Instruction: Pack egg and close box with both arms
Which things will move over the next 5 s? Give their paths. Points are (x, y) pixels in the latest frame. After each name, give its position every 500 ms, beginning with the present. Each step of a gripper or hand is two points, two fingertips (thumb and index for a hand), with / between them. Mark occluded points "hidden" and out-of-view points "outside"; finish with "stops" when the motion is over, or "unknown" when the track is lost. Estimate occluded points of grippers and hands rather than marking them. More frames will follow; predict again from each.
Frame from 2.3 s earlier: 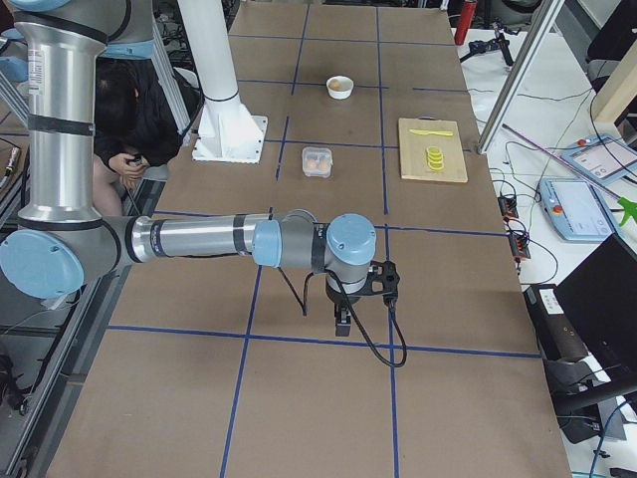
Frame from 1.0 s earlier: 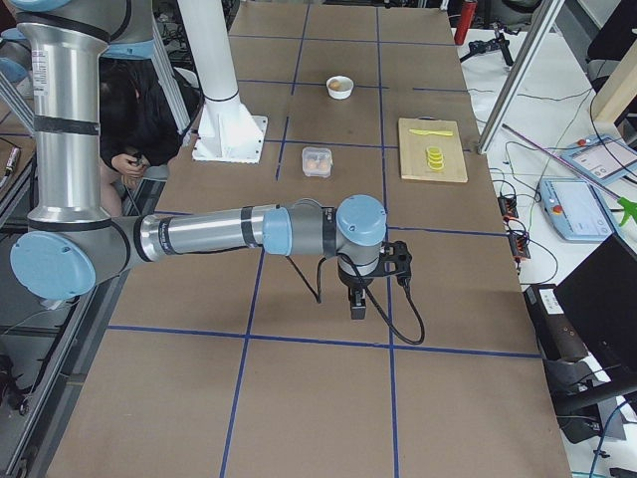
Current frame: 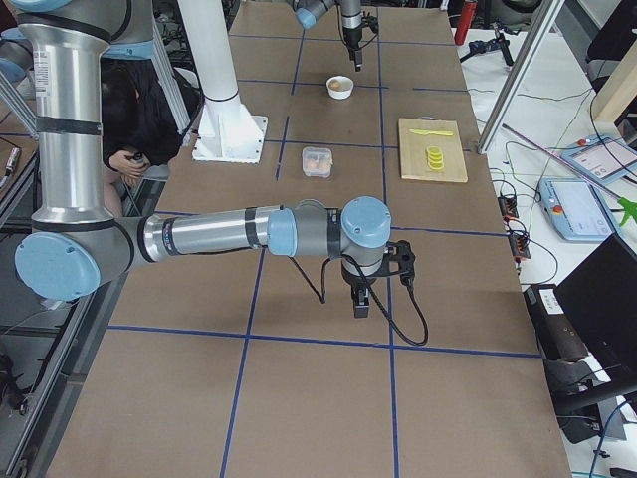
robot's left gripper: (354, 55)/(359, 65) (340, 69)/(345, 80) (338, 72)/(344, 83) (335, 76)/(340, 87) (334, 78)/(339, 89) (334, 78)/(339, 89) (334, 79)/(338, 89) (333, 80)/(337, 90) (330, 83)/(334, 93) stops

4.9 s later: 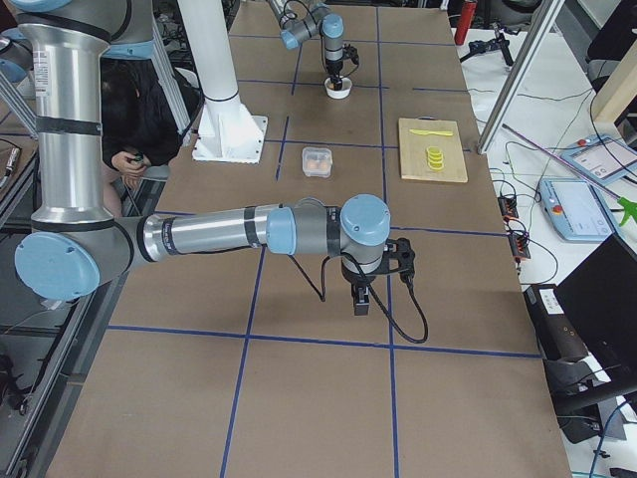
brown egg: (334, 86) (334, 85) (341, 75) (346, 75) (343, 91) (332, 116) (326, 134) (327, 142) (327, 147) stops
robot's left gripper: (331, 86)/(334, 92) (332, 84)/(335, 90) (335, 73)/(338, 79) (349, 72)/(354, 77) (347, 92)/(350, 96) (333, 119)/(331, 122) (332, 135)/(328, 139) (332, 144)/(329, 148) (331, 148)/(328, 152) stops

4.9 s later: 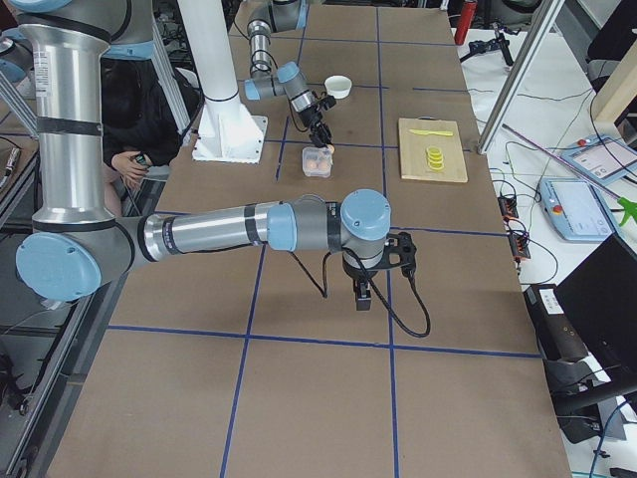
hand on the right: (144, 155)/(137, 163) (144, 155)/(137, 163) (144, 155)/(135, 162) (143, 155)/(133, 161) (143, 155)/(133, 161) (142, 154)/(132, 161) outside outside outside (141, 154)/(132, 162) (135, 147)/(127, 155)
robot's left gripper: (331, 152)/(328, 156) (331, 151)/(328, 156) (333, 147)/(327, 154) (337, 141)/(331, 148) (351, 118)/(344, 126) (369, 82)/(361, 92) (386, 40)/(377, 50) (393, 18)/(386, 28) stops
robot's right gripper: (357, 267)/(361, 302) (358, 267)/(361, 301) (358, 266)/(362, 301) (358, 265)/(362, 299) (360, 251)/(363, 285) (361, 211)/(361, 240) (339, 197)/(338, 212) (314, 191)/(314, 191) (307, 169)/(307, 169) (319, 136)/(319, 136) (324, 112)/(324, 116)

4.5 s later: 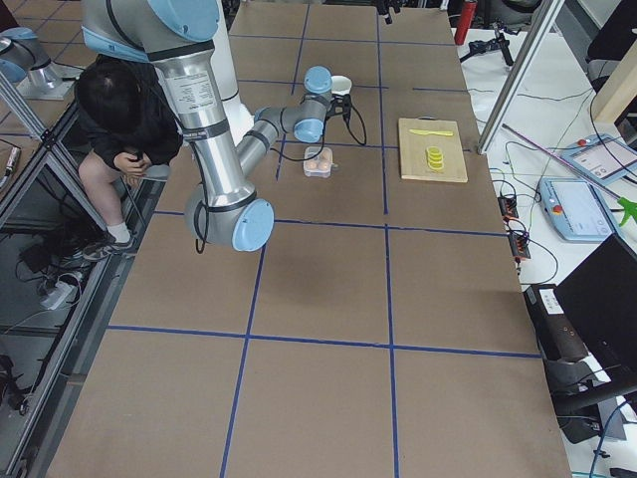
hand on the left: (136, 156)/(144, 165) (140, 163)/(147, 173) (144, 170)/(149, 181) (147, 176)/(150, 188) outside outside (148, 173)/(152, 186) stops
hand on the right: (141, 154)/(132, 162) (134, 147)/(127, 155) (128, 140)/(122, 147) (114, 119)/(106, 129) (98, 121)/(89, 128) (106, 119)/(95, 127) (114, 117)/(101, 127) stops
robot's left gripper: (395, 13)/(388, 23) (391, 15)/(383, 26) (384, 5)/(377, 18) outside outside outside outside outside outside outside outside
robot's right gripper: (319, 134)/(319, 134) (325, 111)/(325, 115) (343, 107)/(341, 128) (362, 139)/(367, 158) (364, 192)/(373, 216) (361, 235)/(367, 264) (359, 278)/(360, 311) (355, 303)/(355, 339) stops

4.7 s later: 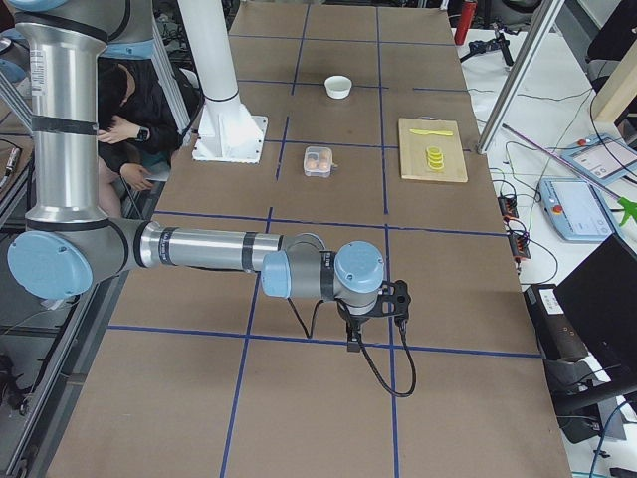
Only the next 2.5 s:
hand on the right: (113, 117)/(98, 130) (113, 122)/(99, 130) (112, 127)/(101, 130) (116, 131)/(107, 134) (125, 134)/(118, 141) (130, 136)/(125, 145)

